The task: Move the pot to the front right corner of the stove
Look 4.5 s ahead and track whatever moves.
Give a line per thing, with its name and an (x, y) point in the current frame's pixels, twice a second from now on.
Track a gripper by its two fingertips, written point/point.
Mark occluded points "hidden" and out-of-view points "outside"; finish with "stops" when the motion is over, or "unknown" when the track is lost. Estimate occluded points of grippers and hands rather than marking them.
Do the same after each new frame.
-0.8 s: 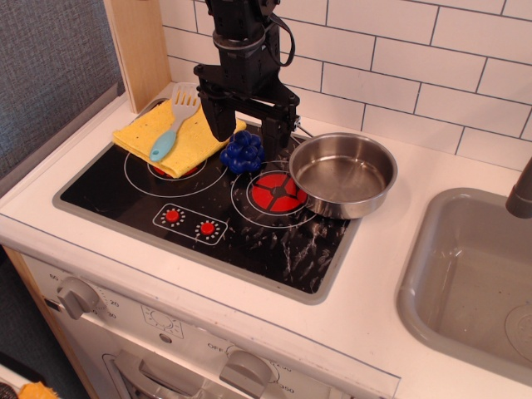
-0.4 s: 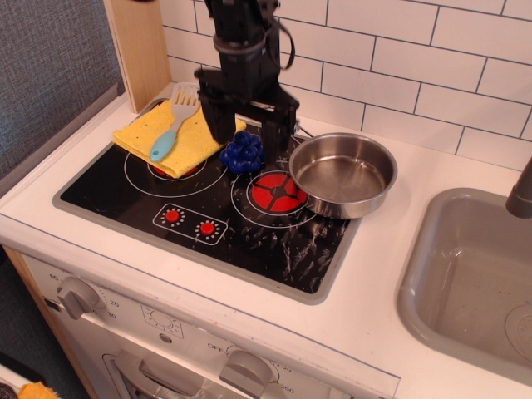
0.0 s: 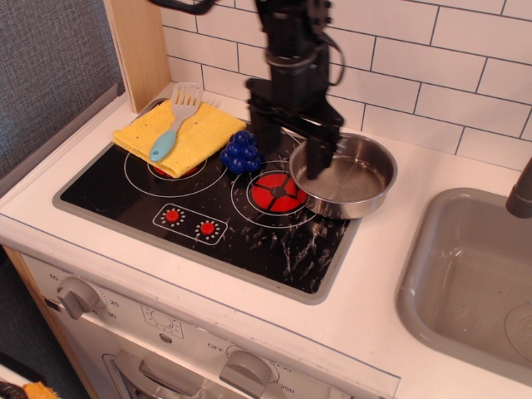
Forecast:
silver pot with wire handle: (342, 174) (342, 174) (342, 173) (346, 165) (344, 123) (313, 161) (287, 234) (276, 245) (274, 239) (273, 237)
black robot gripper: (266, 153)/(313, 177) (325, 178)/(368, 209) (362, 199)/(394, 226) (368, 199)/(381, 211) (371, 153)/(383, 165) (353, 191)/(368, 202) (333, 260)/(352, 270) (318, 264)/(339, 274) (312, 230)/(353, 246) (294, 192)/(357, 219)

